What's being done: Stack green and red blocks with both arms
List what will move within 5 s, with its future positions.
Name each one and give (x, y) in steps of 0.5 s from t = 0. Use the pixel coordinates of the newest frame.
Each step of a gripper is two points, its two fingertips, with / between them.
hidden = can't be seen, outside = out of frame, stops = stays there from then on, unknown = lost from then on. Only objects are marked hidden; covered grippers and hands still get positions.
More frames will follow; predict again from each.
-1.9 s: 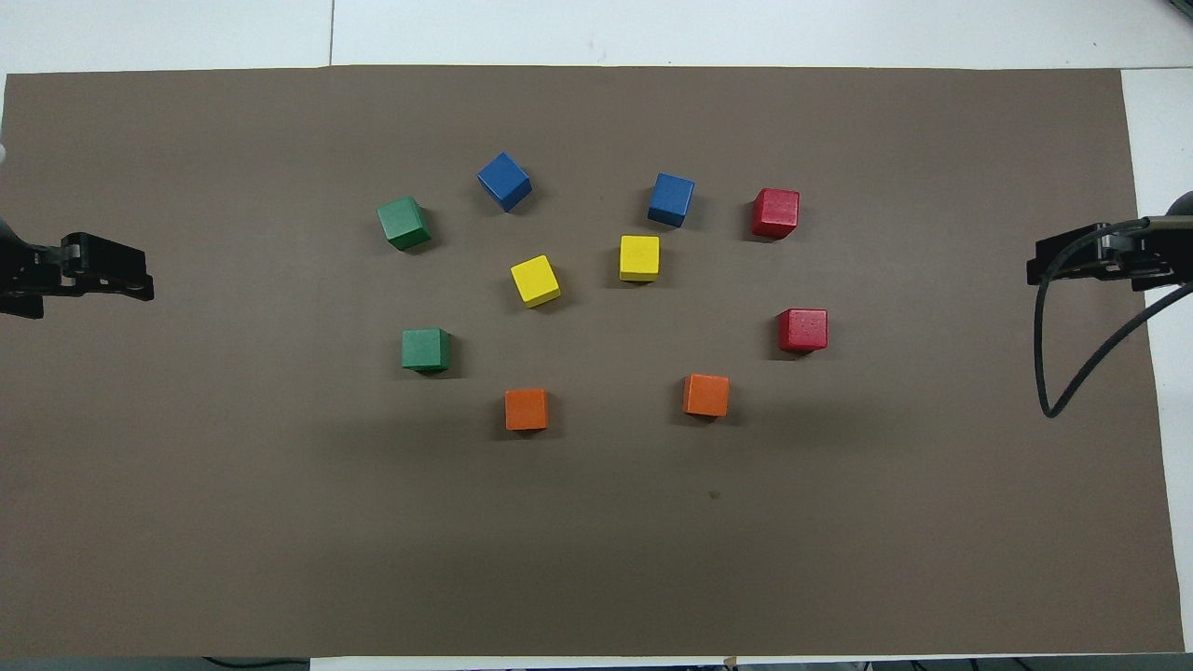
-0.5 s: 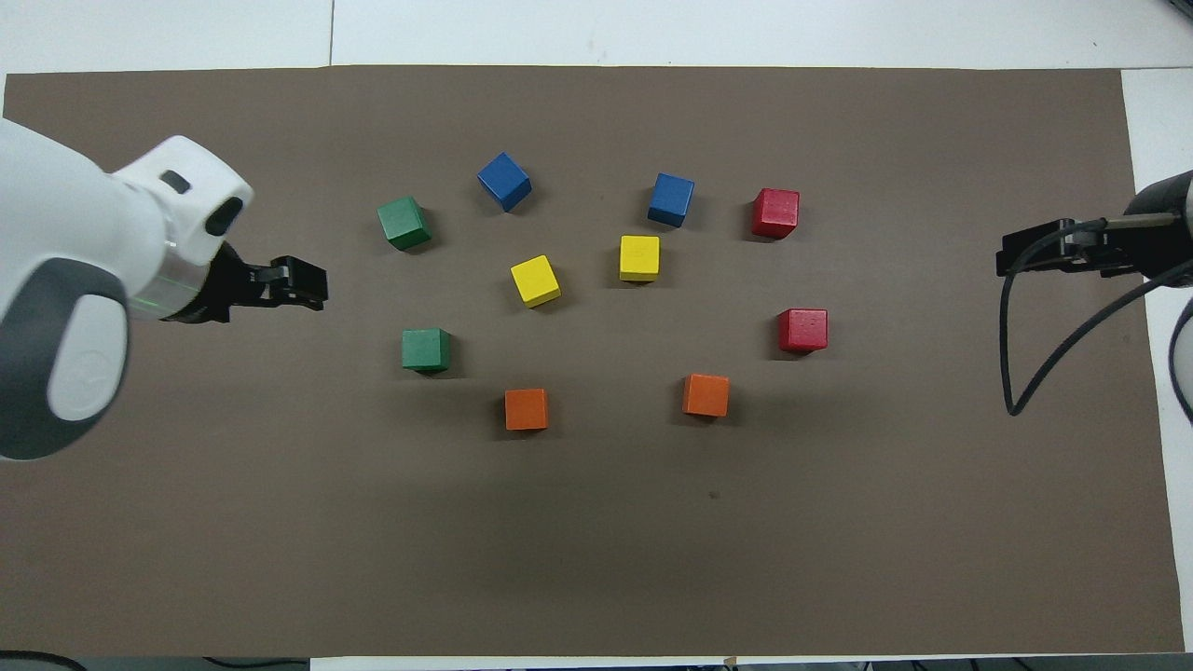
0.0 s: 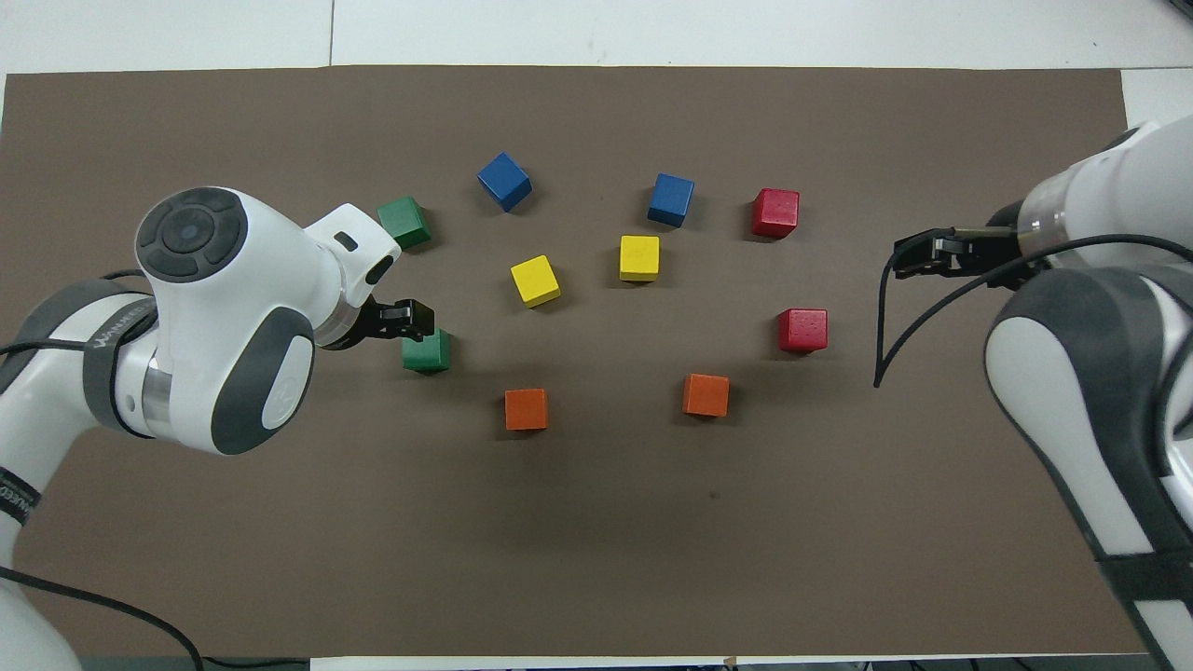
green block: (425, 350) (425, 350) (425, 350) (419, 349) (303, 318) (243, 308) (224, 310) stops
red block: (803, 330) (803, 330) (803, 330) (803, 330) (803, 330) (803, 330) (803, 330) (803, 330) (829, 325) (891, 314) (928, 306)
robot's left gripper: (415, 328)/(341, 334) (438, 318)/(371, 326) (446, 322)/(381, 333) (443, 337)/(406, 344) (324, 298)/(284, 302) (242, 292)/(202, 294) (239, 300)/(199, 301) (245, 301)/(198, 304) (254, 236)/(180, 247) (381, 201)/(316, 226) (397, 189)/(338, 220)
robot's right gripper: (983, 276)/(899, 268) (883, 290)/(812, 278) (864, 328)/(797, 313) (839, 344)/(773, 330) (836, 347)/(771, 334) (837, 344)/(772, 332) (834, 341)/(771, 329) (827, 337)/(788, 329) (827, 338)/(791, 330) (922, 315)/(883, 317) (941, 309)/(904, 309)

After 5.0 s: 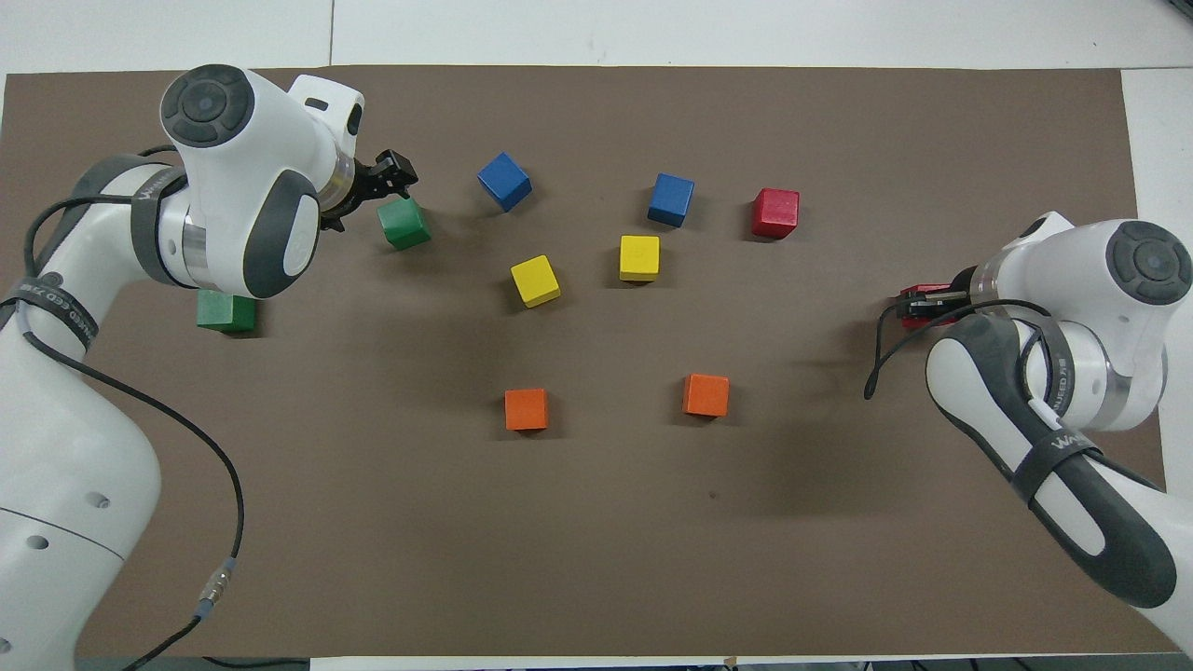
green block: (405, 224) (405, 224) (405, 224) (396, 232) (281, 249) (212, 279) (195, 302) stops
red block: (775, 213) (775, 213) (775, 213) (775, 213) (775, 213) hidden hidden hidden hidden hidden (891, 221)
robot's left gripper: (399, 188)/(339, 219) (414, 191)/(355, 219) (419, 194)/(361, 223) (407, 208)/(374, 225) (300, 219)/(260, 229) (217, 267)/(173, 267) (220, 288)/(180, 290) (214, 284)/(174, 284) (217, 287)/(177, 287) (225, 288)/(166, 287) (215, 287)/(145, 285)
robot's right gripper: (941, 308)/(903, 309) (937, 301)/(900, 301) (959, 293)/(893, 291) (917, 245)/(842, 239) (861, 207)/(789, 200) (818, 195)/(751, 187) (810, 191)/(745, 184) (807, 208)/(744, 201) (794, 212)/(753, 207) (797, 214)/(761, 209) (907, 210)/(865, 209)

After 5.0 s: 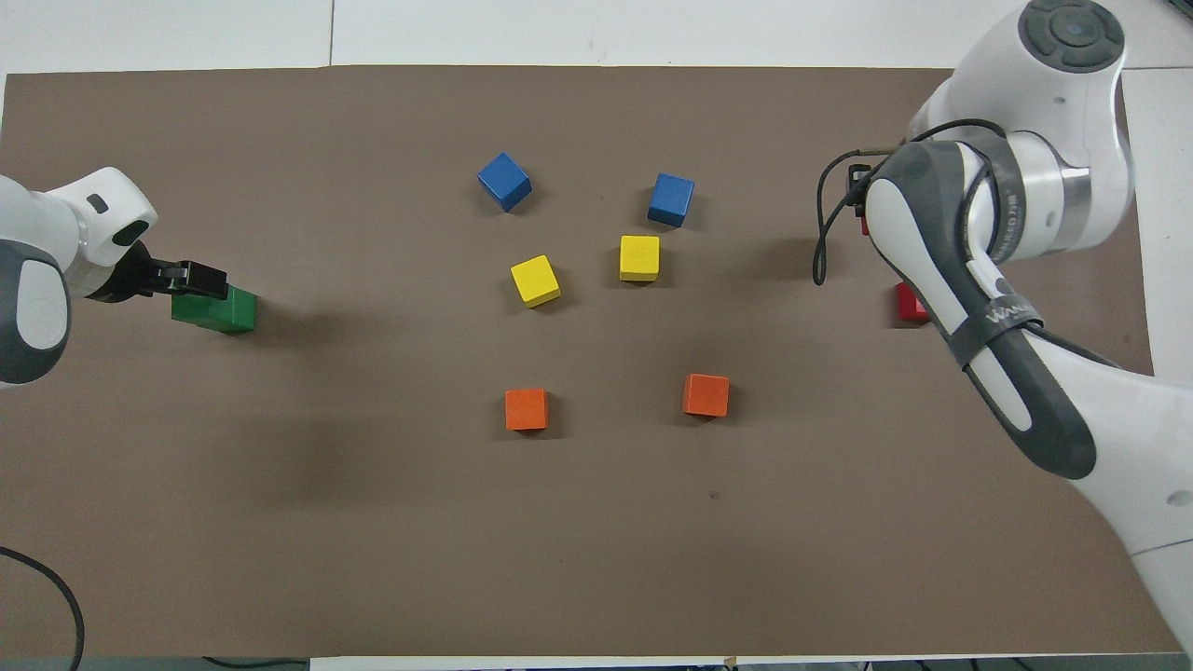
red block: (887, 216) (940, 288) stops
robot's left gripper: (219, 287)/(149, 285) (128, 334)/(38, 329) (115, 339)/(16, 334) (128, 303)/(27, 302) (125, 307)/(23, 309) (121, 306)/(17, 308) (123, 306)/(19, 308) (125, 298)/(21, 300) stops
robot's right gripper: (900, 207)/(858, 206) (958, 261)/(916, 261) (950, 282)/(910, 282) (949, 285)/(910, 286) (950, 283)/(910, 283) (964, 280)/(902, 281) (997, 262)/(923, 263) (1079, 266)/(989, 266) (1130, 336)/(1027, 337) (1141, 342)/(1037, 341) (1155, 320)/(1048, 320)

